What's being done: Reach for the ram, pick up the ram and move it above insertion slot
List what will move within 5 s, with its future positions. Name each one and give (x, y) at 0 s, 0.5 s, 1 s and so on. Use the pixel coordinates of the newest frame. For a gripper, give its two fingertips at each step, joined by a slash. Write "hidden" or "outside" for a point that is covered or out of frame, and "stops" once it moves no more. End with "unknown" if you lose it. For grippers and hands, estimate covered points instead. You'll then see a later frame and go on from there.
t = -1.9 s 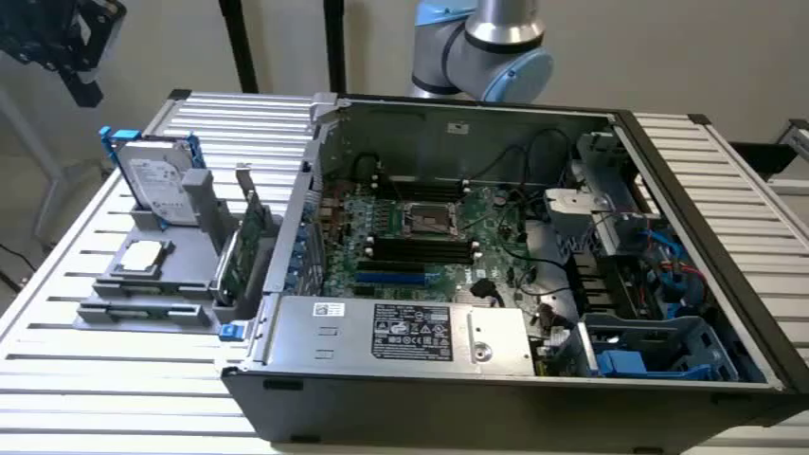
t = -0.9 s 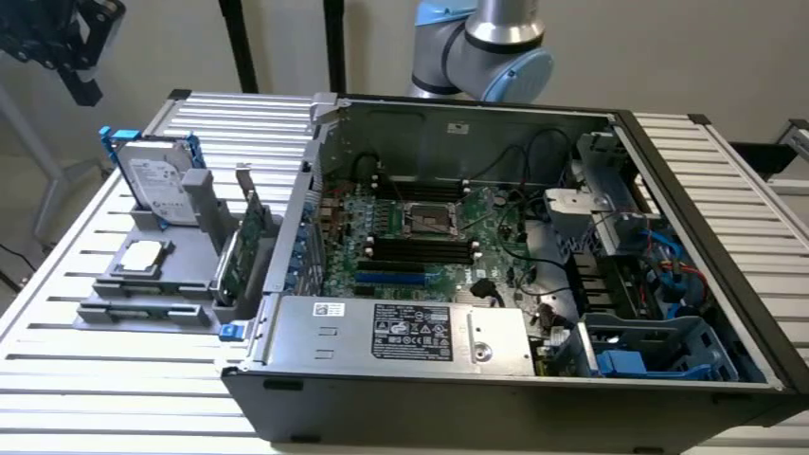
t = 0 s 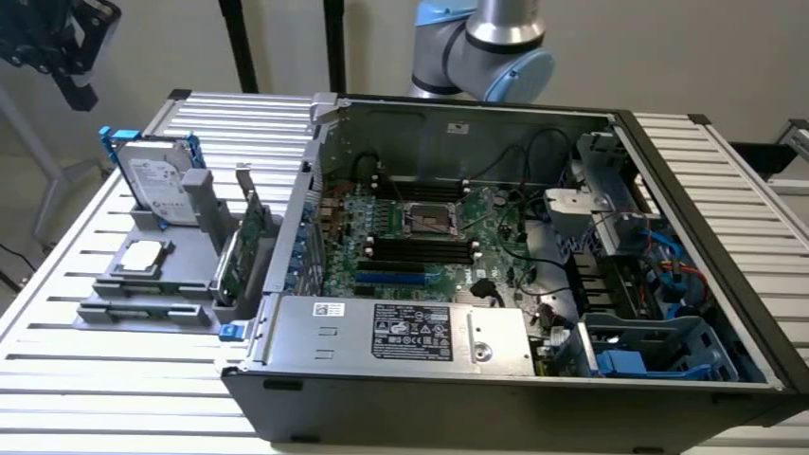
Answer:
gripper: (88, 106)/(88, 106) (84, 115)/(83, 115) (90, 119)/(90, 119) (95, 126)/(94, 125) (97, 136)/(96, 136) (99, 146)/(98, 146) (102, 152)/(101, 152) stops

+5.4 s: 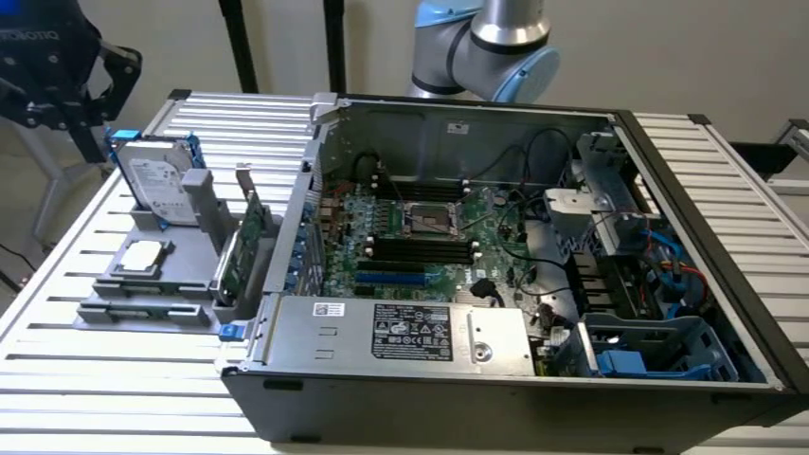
gripper: (101, 156)/(100, 156) (101, 158)/(100, 158) (101, 159)/(100, 159) (101, 160)/(100, 160) (101, 162)/(100, 162) (102, 165)/(101, 165) (104, 168)/(103, 169) (106, 172)/(105, 172) (107, 176)/(107, 176) (110, 179)/(109, 179) (112, 183)/(111, 184)

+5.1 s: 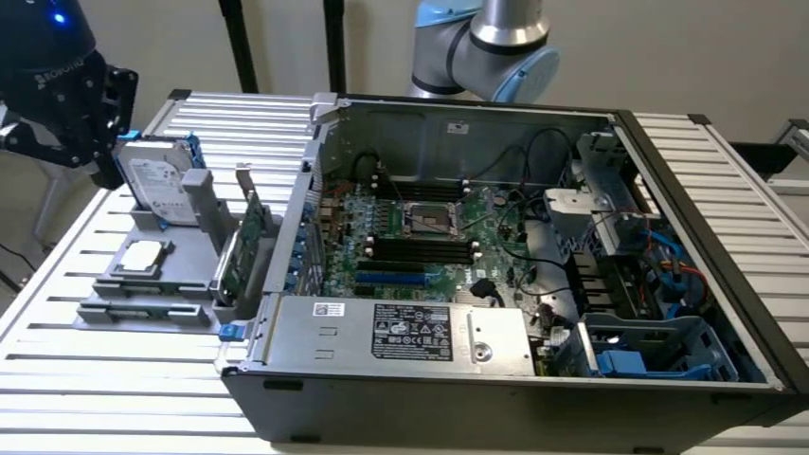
gripper: (113, 184)/(112, 184) (116, 187)/(115, 188) (118, 190)/(118, 191) (115, 193)/(114, 194) (109, 198)/(109, 198) (113, 194)/(105, 204) (119, 196)/(104, 215) (122, 203)/(107, 222) (125, 211)/(111, 230) (128, 217)/(114, 237) (130, 225)/(118, 244)

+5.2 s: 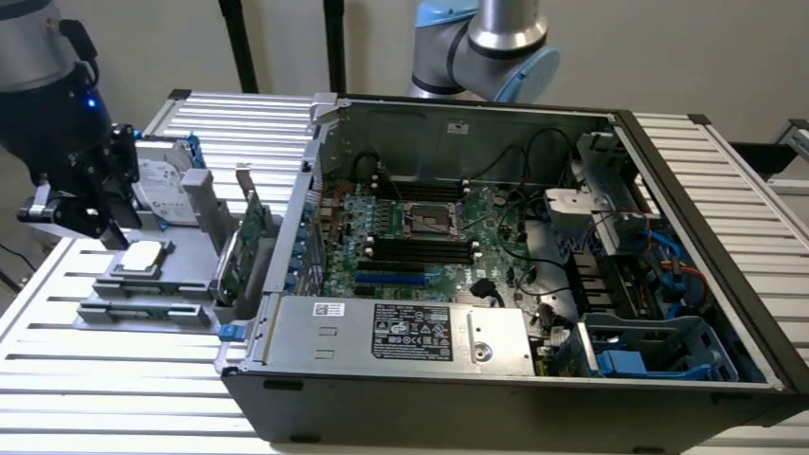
gripper: (131, 228)/(119, 247) (133, 234)/(122, 254) (134, 241)/(124, 260) (135, 247)/(126, 267) (136, 254)/(127, 273) (137, 260)/(128, 280) (137, 267)/(128, 286) (137, 273)/(128, 292) (137, 277)/(127, 297) (137, 283)/(127, 303) (138, 292)/(128, 311)

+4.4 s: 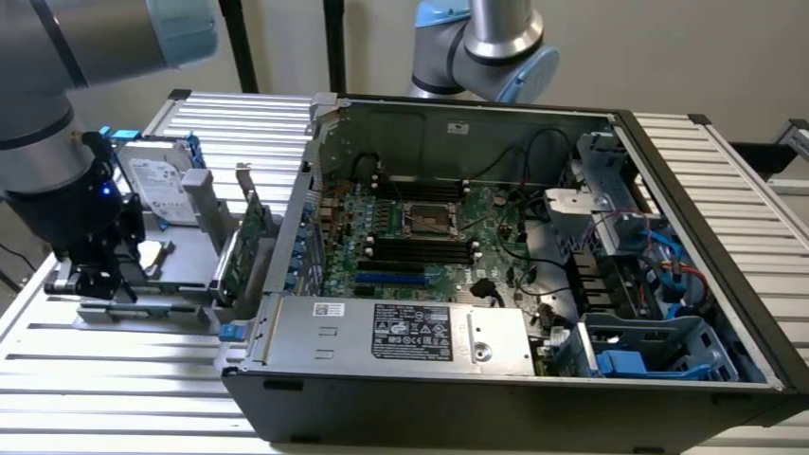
gripper: (137, 282)/(127, 301) (137, 290)/(128, 310) (140, 292)/(131, 312) (142, 295)/(133, 315) (145, 299)/(136, 319) (145, 300)/(137, 320) (145, 300)/(137, 320) (145, 301)/(137, 321) (146, 302)/(138, 322) (147, 303)/(139, 323) (144, 311)/(143, 315)

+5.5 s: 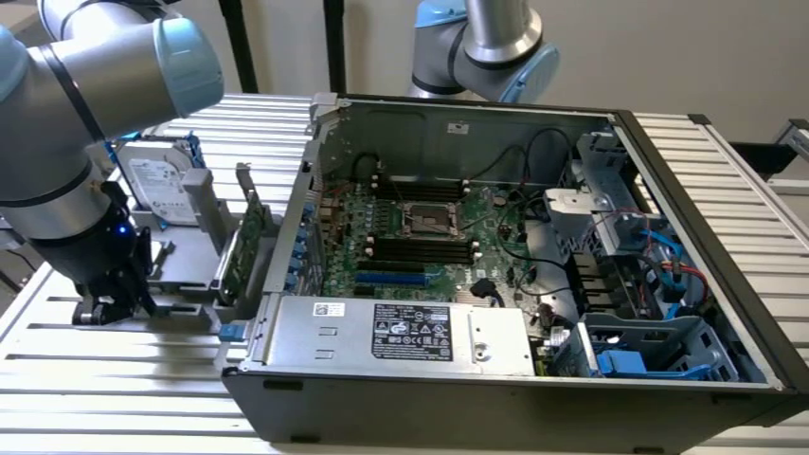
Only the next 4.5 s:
green RAM stick: (140, 312) (139, 311) (139, 309) (138, 308) (137, 306) (134, 301) (129, 292) (125, 281) (129, 270) (137, 258)
gripper: (145, 311)/(144, 314) (145, 311)/(144, 314) (146, 311)/(144, 314) (146, 311)/(144, 314) (144, 309)/(142, 311) (140, 303)/(138, 306) (133, 293)/(132, 296) (129, 281)/(127, 284) (129, 269)/(127, 272) (139, 256)/(137, 259)

